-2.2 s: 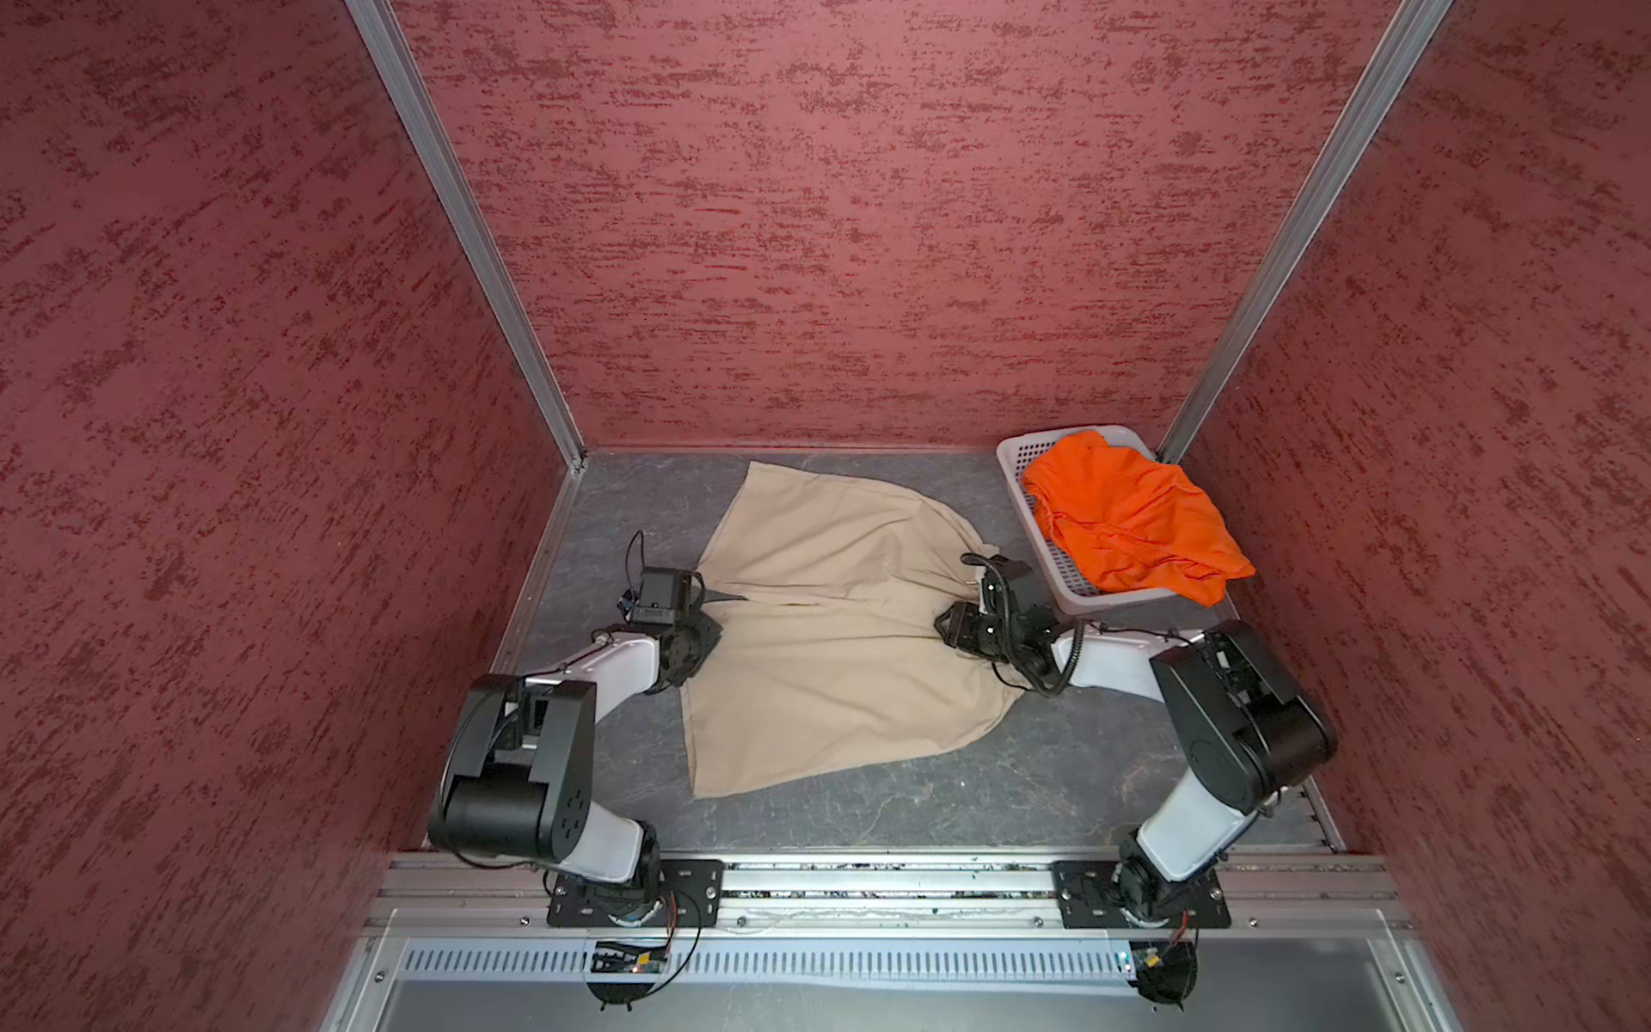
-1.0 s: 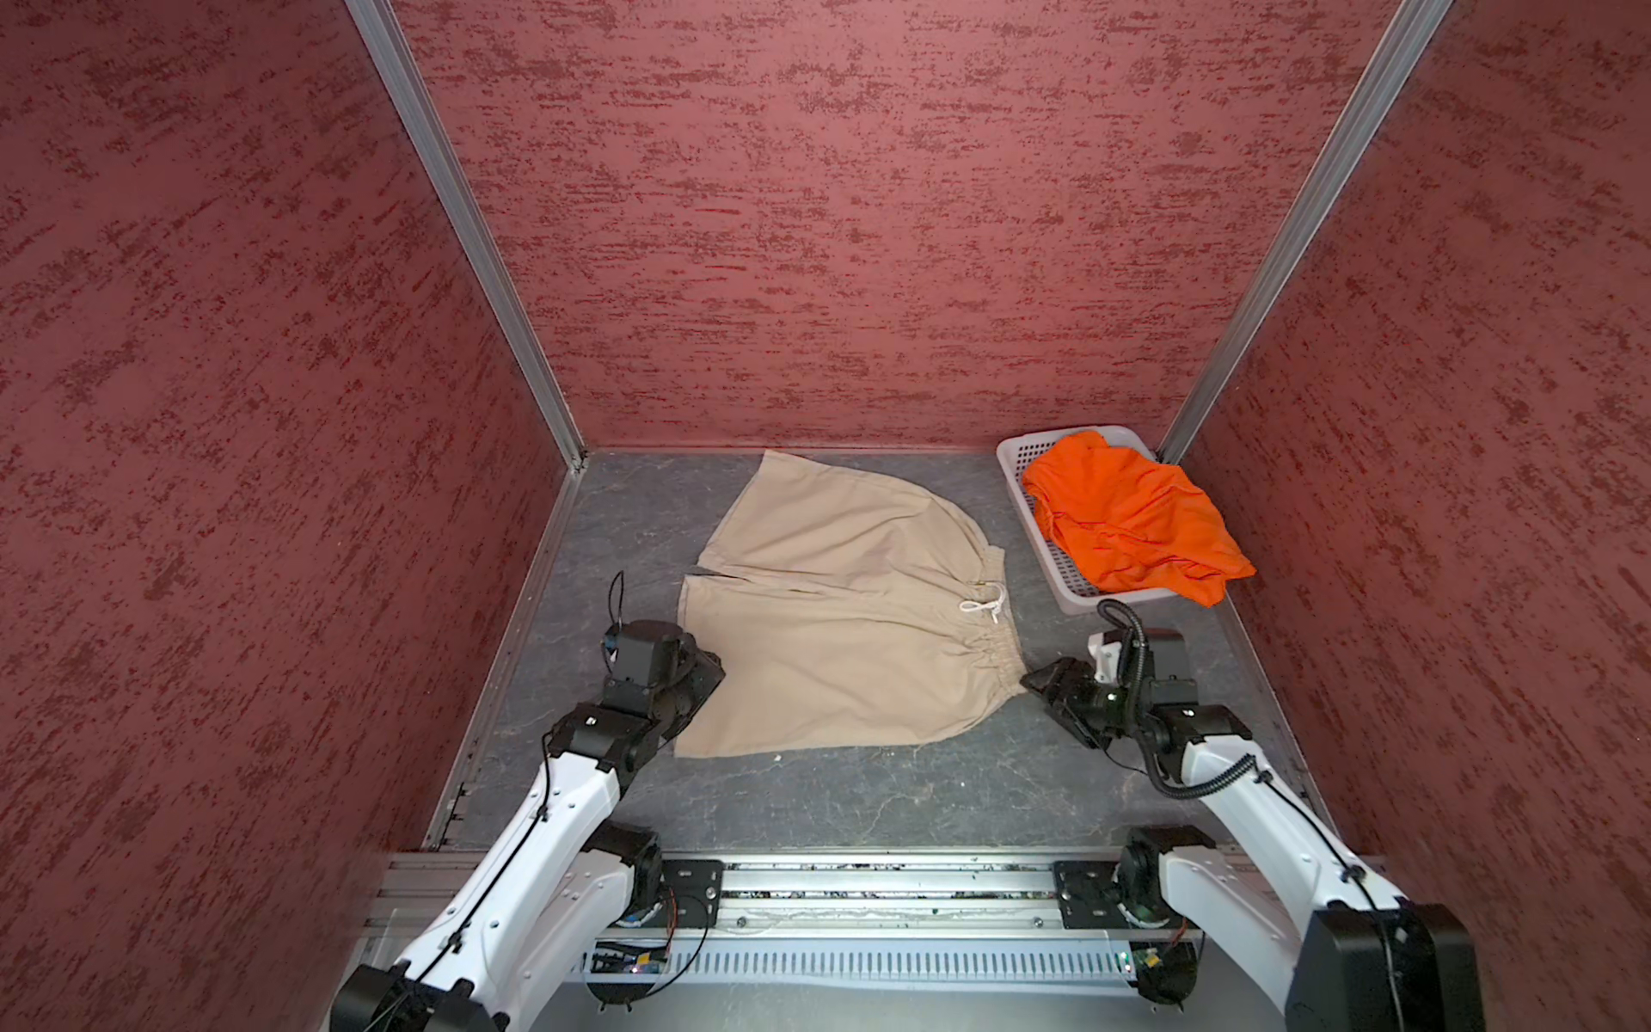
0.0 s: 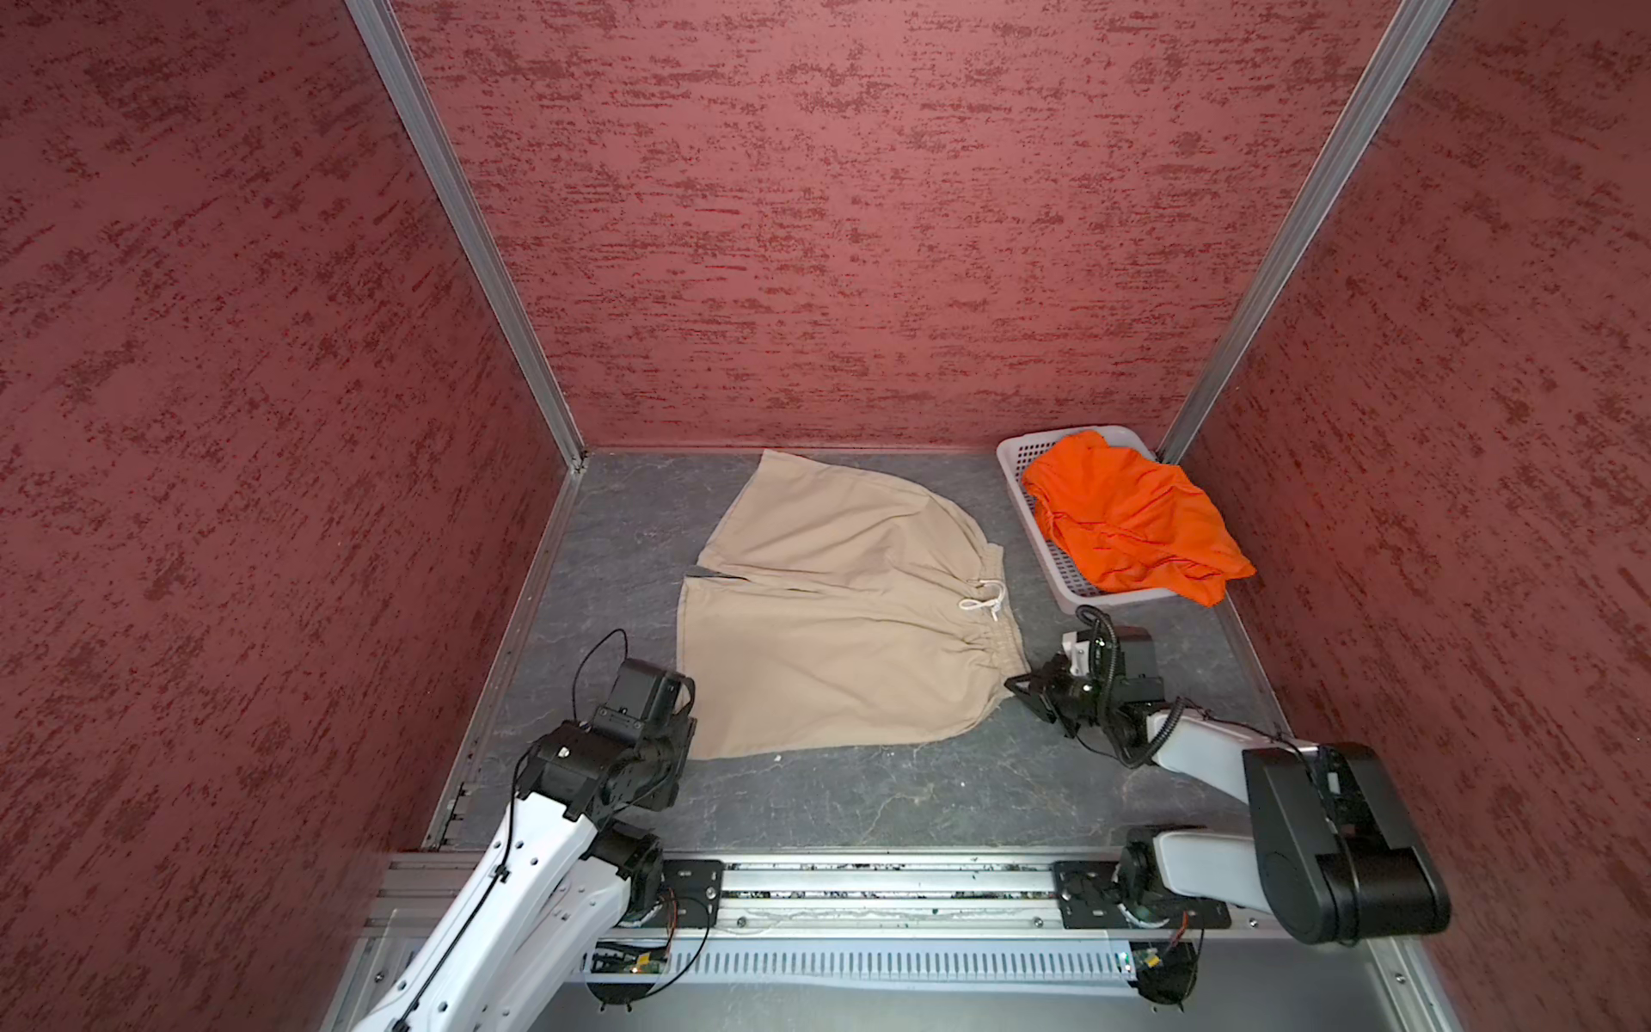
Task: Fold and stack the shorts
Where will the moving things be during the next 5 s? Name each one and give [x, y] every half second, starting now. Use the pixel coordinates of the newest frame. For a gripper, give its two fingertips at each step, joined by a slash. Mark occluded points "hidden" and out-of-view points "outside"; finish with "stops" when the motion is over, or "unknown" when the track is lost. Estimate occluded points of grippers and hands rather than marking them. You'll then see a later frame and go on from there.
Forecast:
beige shorts: [846, 614] [839, 613] [831, 612] [824, 610] [816, 606] [811, 606] [810, 606] [810, 608] [806, 612] [810, 605] [813, 598]
robot's left gripper: [671, 776]/[684, 733] [675, 773]/[687, 735] [652, 777]/[663, 742] [646, 755]/[652, 735] [622, 738]/[623, 737] [621, 713]/[621, 712] [627, 697]/[628, 696] [626, 701]/[626, 700] [583, 652]/[584, 650] [570, 564]/[571, 563] [638, 447]/[639, 446]
robot's right gripper: [1005, 683]/[1006, 685] [1001, 687]/[1002, 688] [984, 696]/[985, 697] [971, 705]/[972, 706] [969, 646]/[991, 656] [976, 656]/[997, 620] [974, 755]/[963, 711] [954, 716]/[952, 707] [928, 729]/[927, 727] [910, 739]/[910, 736] [906, 721]/[907, 719]

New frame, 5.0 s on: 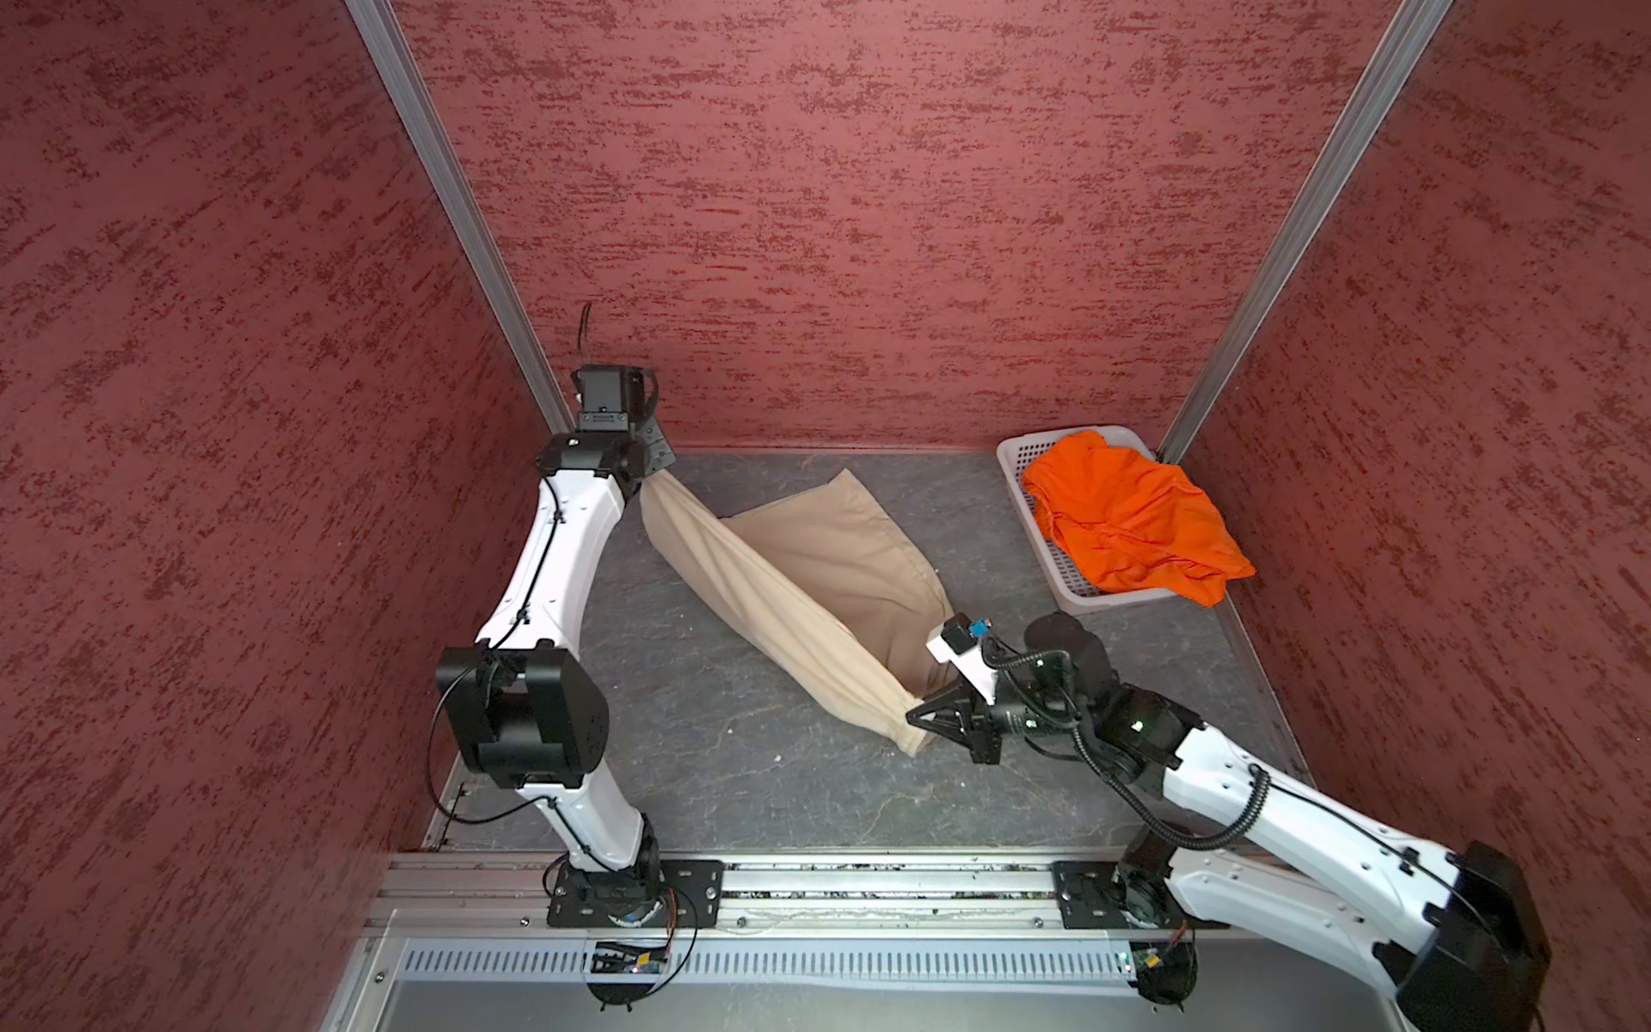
beige shorts: [813, 599] [824, 593] [835, 593] [841, 592] [847, 591] [852, 596] stops
robot's left gripper: [633, 452]/[634, 451] [705, 414]/[707, 414] [748, 401]/[749, 401] [772, 383]/[774, 384] [787, 373]/[788, 374] [808, 393]/[809, 394] [830, 406]/[831, 406] [839, 423]/[840, 423] [837, 426]/[862, 431] [824, 412]/[853, 416] [768, 536]/[781, 531]
robot's right gripper: [906, 721]/[907, 719] [917, 709]/[918, 708] [926, 716]/[927, 716] [932, 716]/[933, 716] [935, 712]/[936, 712] [943, 710]/[944, 710] [947, 716]/[947, 717] [948, 715]/[949, 717] [952, 693]/[962, 712] [959, 606]/[970, 612] [897, 677]/[898, 677]

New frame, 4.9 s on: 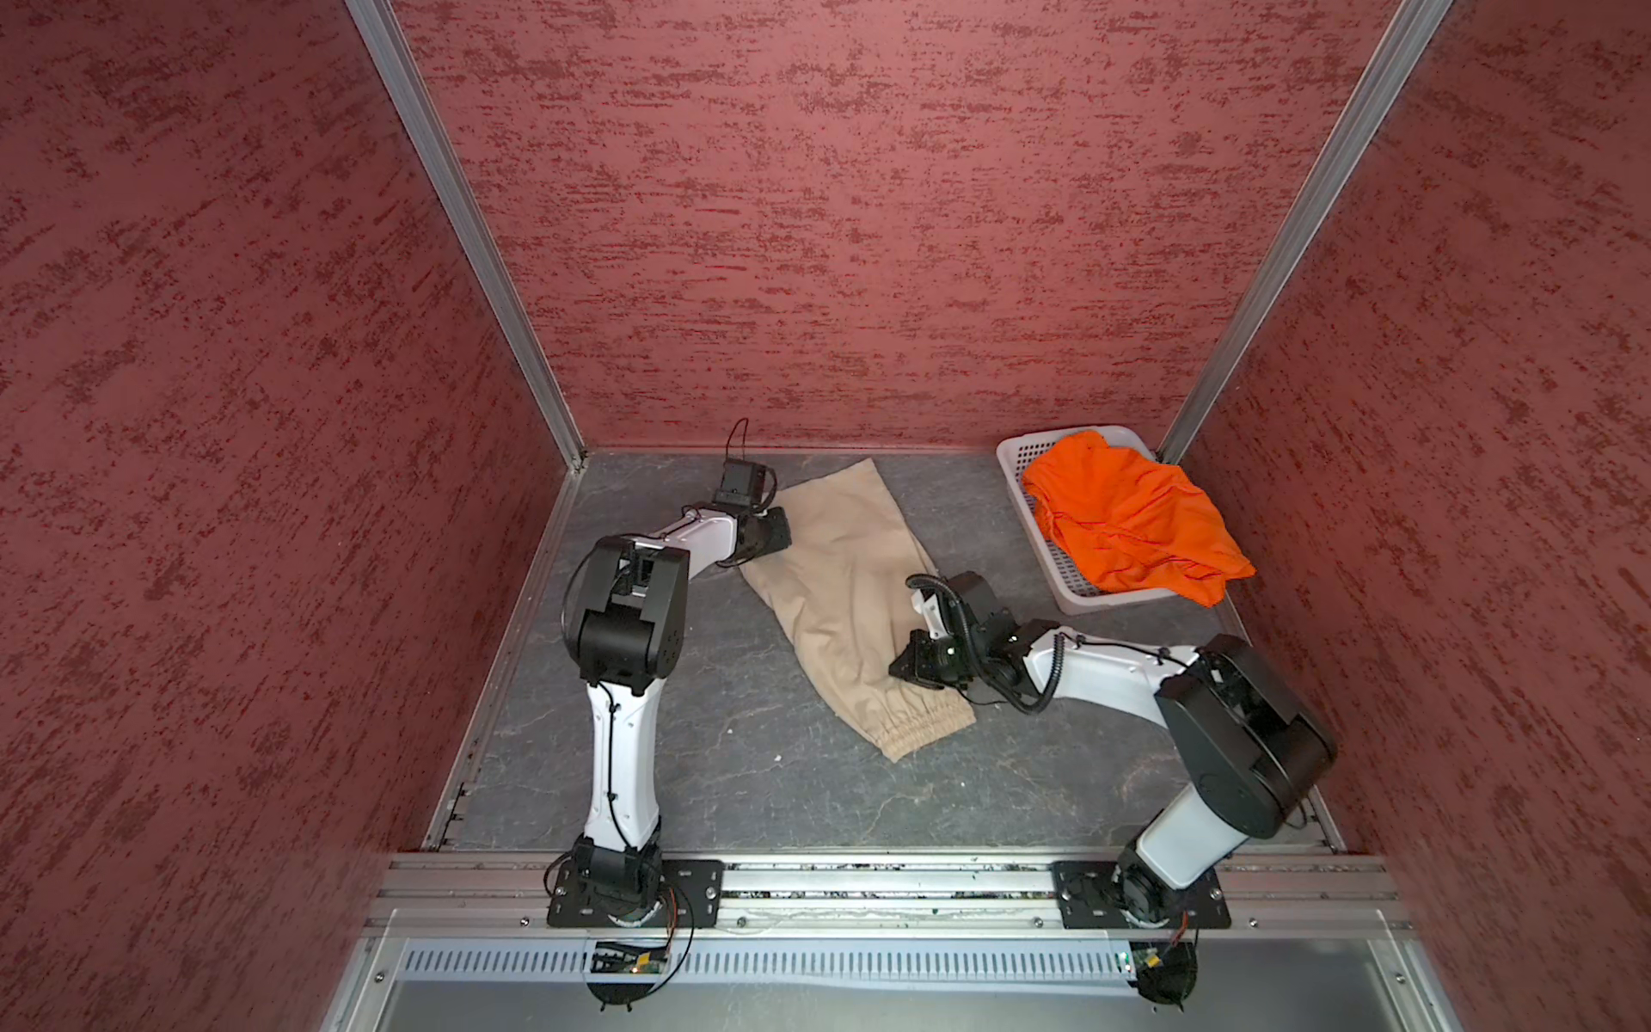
beige shorts: [857, 604] [873, 611] [889, 619] [875, 623] [859, 627] [864, 635] [833, 622] [817, 614] stops
robot's left gripper: [771, 539]/[785, 535] [744, 544]/[761, 535] [828, 544]/[843, 539] [809, 566]/[821, 559] [752, 589]/[764, 581] [791, 555]/[829, 559] [966, 653]/[974, 712] [985, 689]/[983, 725] [980, 672]/[984, 687] [980, 658]/[986, 672] [985, 662]/[1001, 702]
robot's right gripper: [892, 669]/[893, 669] [943, 687]/[954, 691] [912, 648]/[916, 649] [936, 731]/[942, 733] [941, 724]/[950, 726] [958, 607]/[977, 610] [1041, 614]/[1056, 630] [1037, 637]/[1052, 659] [1022, 652]/[1031, 689] [990, 643]/[991, 685] [977, 640]/[976, 679]

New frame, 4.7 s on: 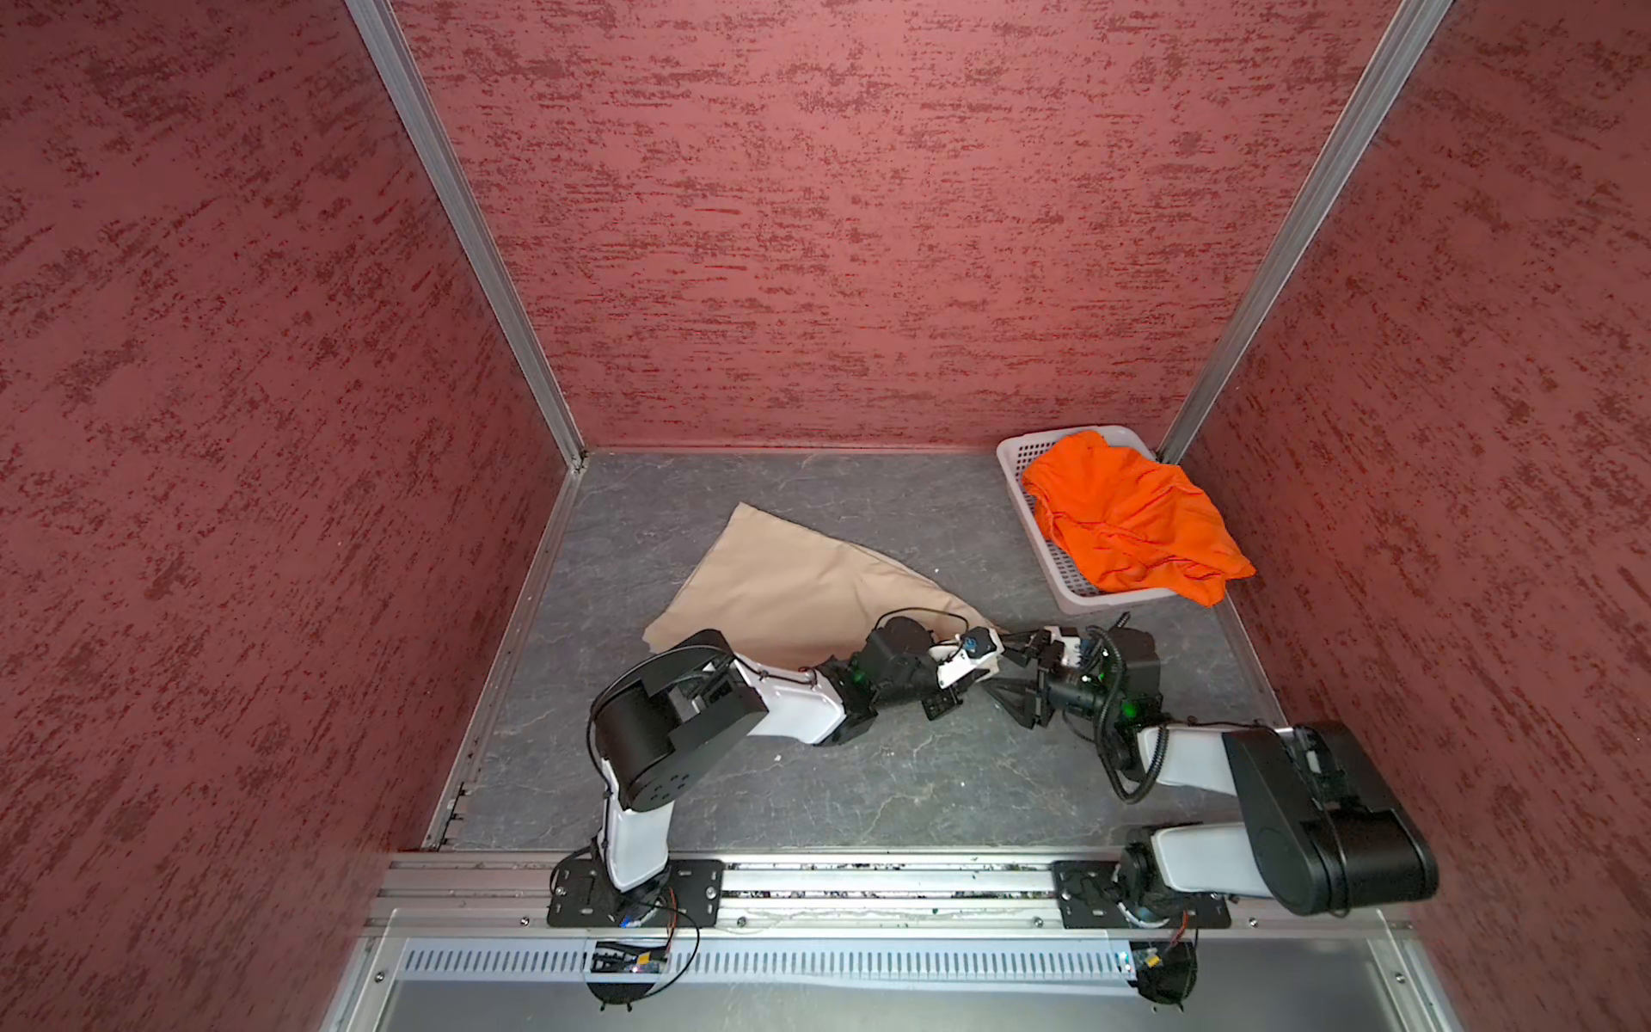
beige shorts: [810, 606] [815, 609] [864, 606] [913, 588] [901, 584] [885, 594] [878, 598] [873, 594] [876, 598] [859, 602] [841, 606]
robot's left gripper: [981, 659]/[988, 674] [960, 646]/[980, 687] [801, 601]/[839, 608] [750, 655]/[780, 647] [792, 650]/[807, 644] [803, 641]/[815, 636] [761, 634]/[784, 626] [801, 610]/[819, 606] [769, 602]/[793, 590] [762, 611]/[785, 598] [751, 610]/[779, 596]
robot's right gripper: [983, 639]/[982, 682] [977, 652]/[978, 673] [1000, 616]/[1004, 621] [1033, 546]/[1039, 547] [960, 521]/[967, 520] [873, 567]/[879, 565] [838, 573]/[866, 569] [891, 633]/[898, 633] [869, 587]/[898, 585] [838, 597]/[867, 595] [789, 605]/[817, 605]

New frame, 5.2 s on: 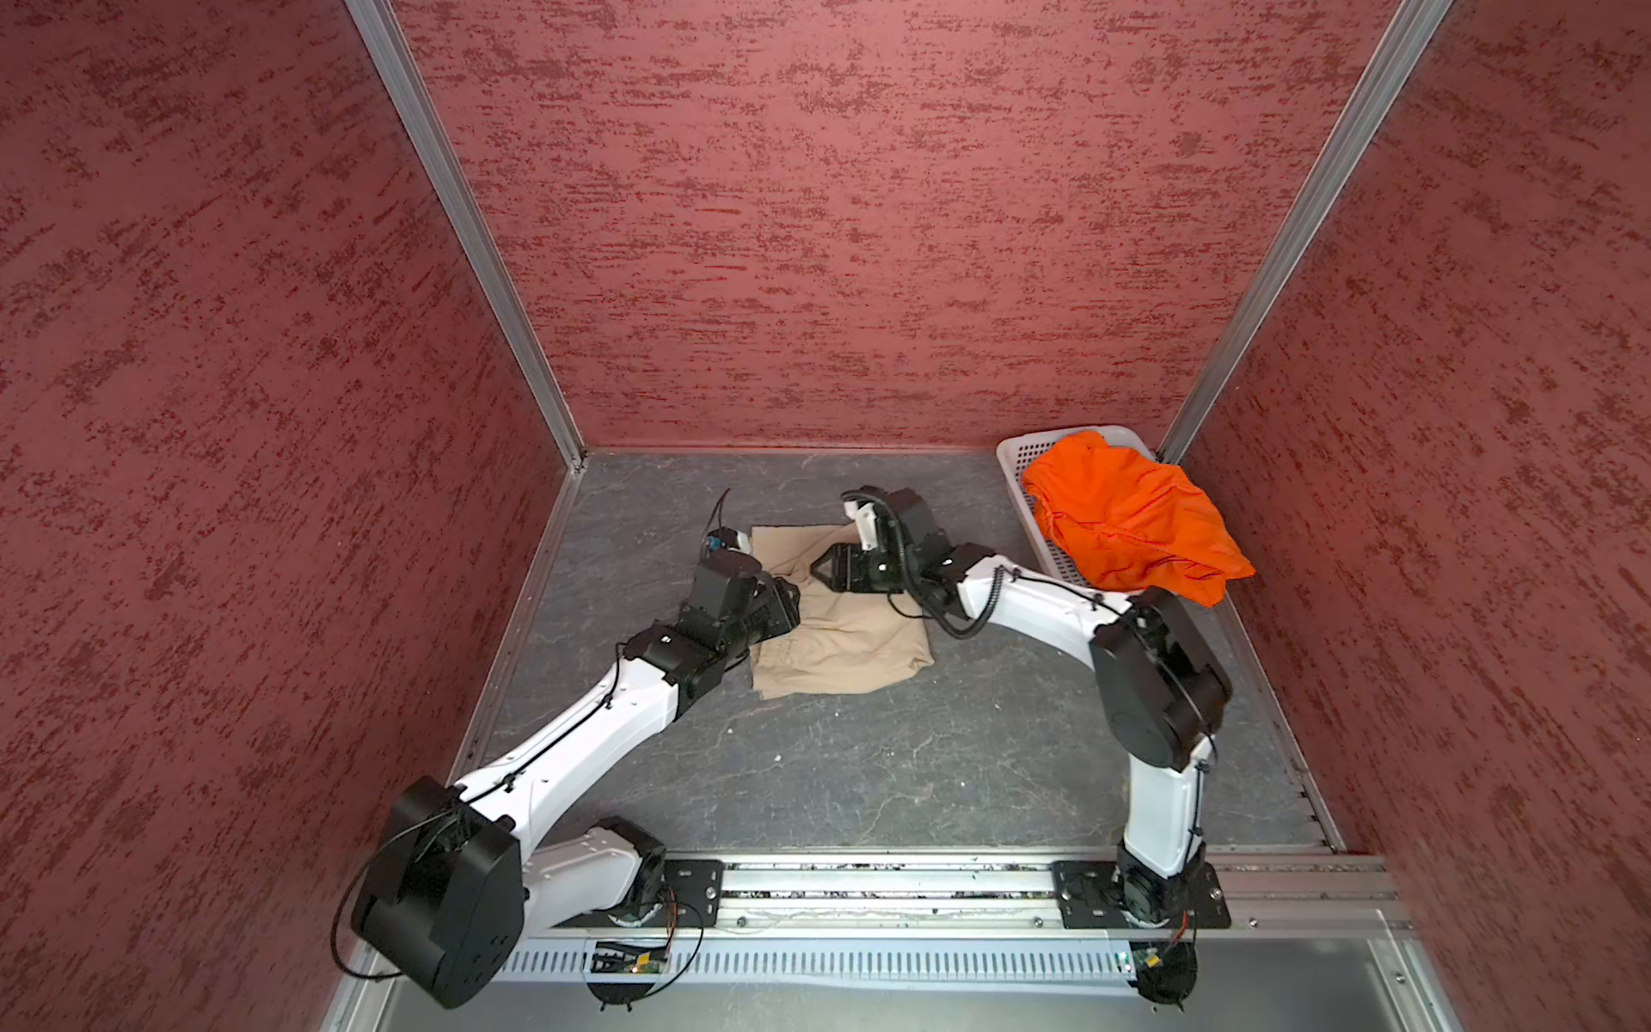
beige shorts: [841, 606] [841, 606] [800, 601] [782, 598] [754, 590] [708, 568] [679, 549] [682, 548] [684, 547] [684, 547] [671, 545]
robot's left gripper: [768, 603]/[798, 593] [852, 617]/[882, 615] [774, 621]/[804, 614] [713, 591]/[773, 586] [708, 594]/[763, 596] [645, 570]/[698, 559] [627, 546]/[676, 528] [706, 513]/[759, 502] [731, 539]/[779, 526] [700, 524]/[745, 506] [676, 520]/[719, 495]
robot's right gripper: [817, 565]/[844, 567] [908, 607]/[932, 615] [845, 626]/[867, 632] [862, 575]/[884, 581] [887, 613]/[911, 619] [910, 625]/[934, 632] [915, 622]/[939, 629] stops

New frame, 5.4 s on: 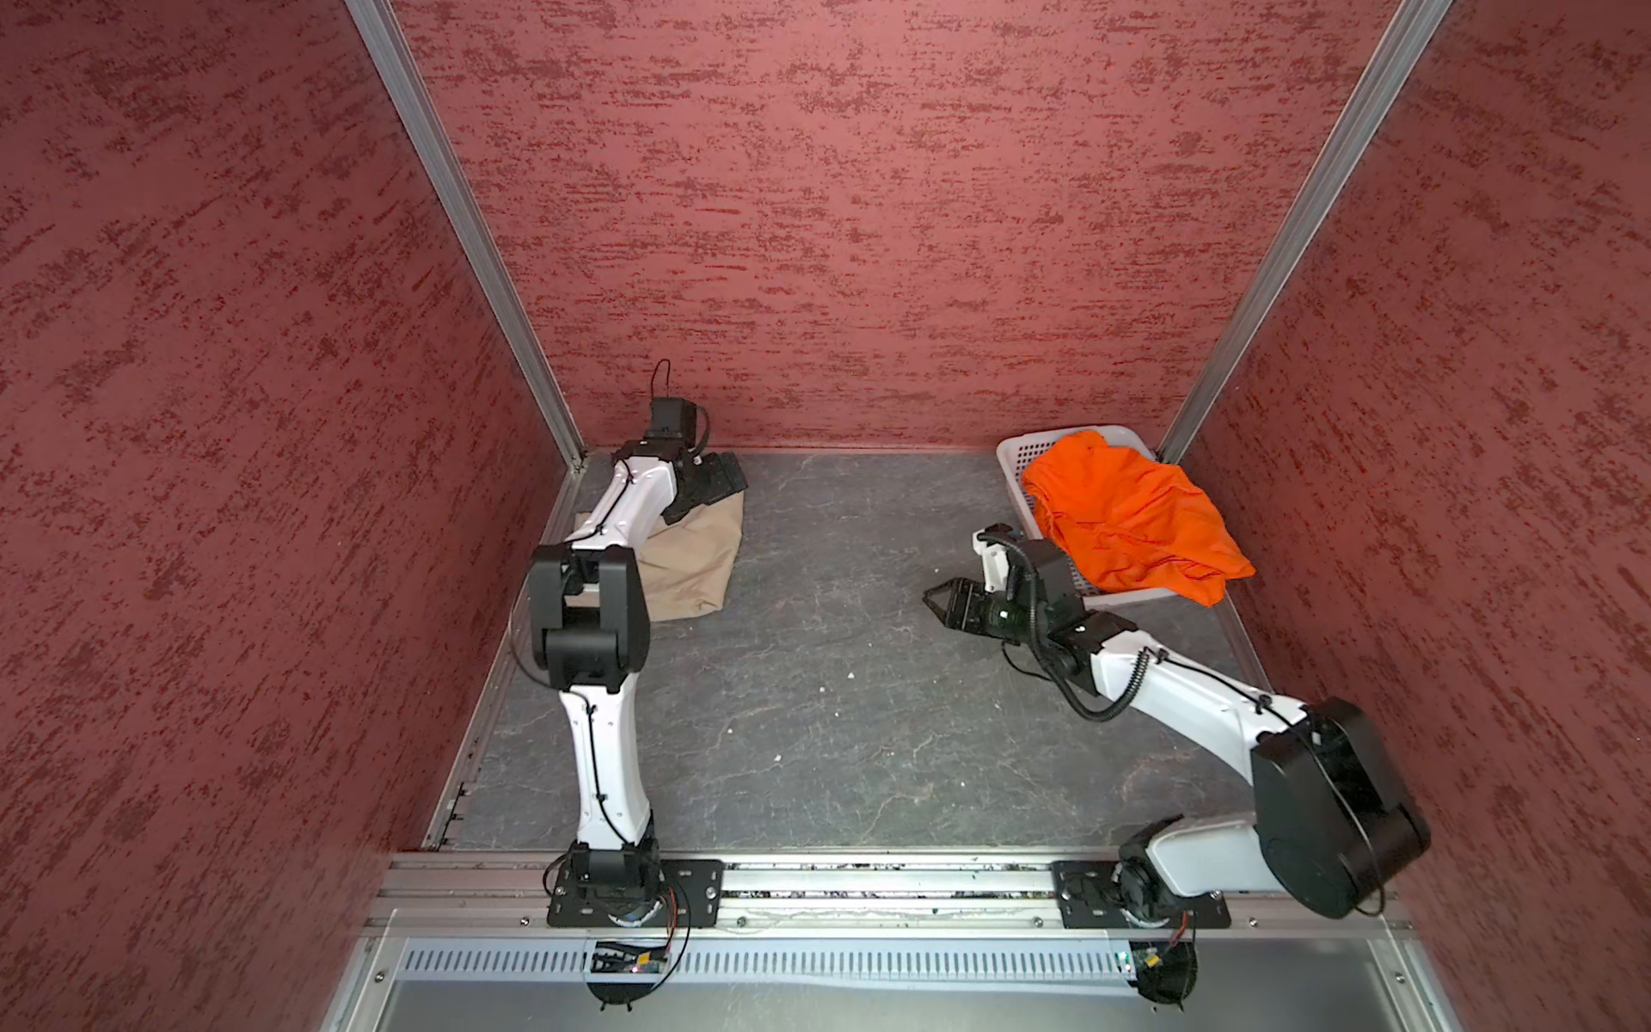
orange shorts: [1132, 519] [1132, 519] [1132, 519] [1130, 519] [1126, 518] [1122, 487] [1051, 464] [929, 553] [895, 640] stops
robot's left gripper: [691, 505]/[740, 482] [780, 553]/[838, 553] [815, 580]/[872, 585] [813, 581]/[870, 584] [810, 588]/[865, 589] [810, 564]/[866, 566] [791, 555]/[851, 559] [703, 573]/[766, 563] [709, 606]/[769, 594] [698, 628]/[751, 607] [700, 626]/[752, 604]
robot's right gripper: [926, 595]/[952, 601] [982, 521]/[1012, 527] [1089, 503]/[1132, 515] [1085, 532]/[1128, 544] [1090, 526]/[1095, 527] [1125, 436]/[1126, 436] [1107, 312]/[1108, 312] [968, 463]/[970, 463] [948, 517]/[987, 507] [867, 762]/[892, 728] [849, 773]/[872, 732]

